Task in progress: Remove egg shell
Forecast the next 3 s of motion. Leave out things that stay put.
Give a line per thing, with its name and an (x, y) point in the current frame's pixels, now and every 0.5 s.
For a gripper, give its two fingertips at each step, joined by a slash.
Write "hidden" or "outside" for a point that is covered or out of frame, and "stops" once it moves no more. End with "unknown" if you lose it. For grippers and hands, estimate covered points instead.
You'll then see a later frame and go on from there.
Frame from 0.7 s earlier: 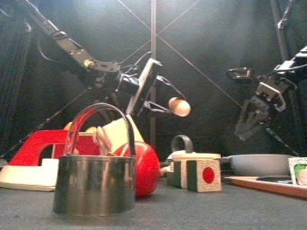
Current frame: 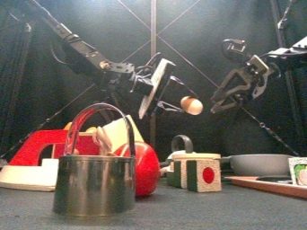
cream toy egg: (193, 106) (194, 107) (194, 107) (194, 108) (194, 109) (195, 110) (200, 114)
right gripper: (212, 98)/(213, 112) (204, 104)/(207, 114) (197, 110)/(201, 117) (192, 113)/(198, 119) (195, 115)/(200, 117) (197, 117)/(202, 116) (202, 122)/(207, 118)

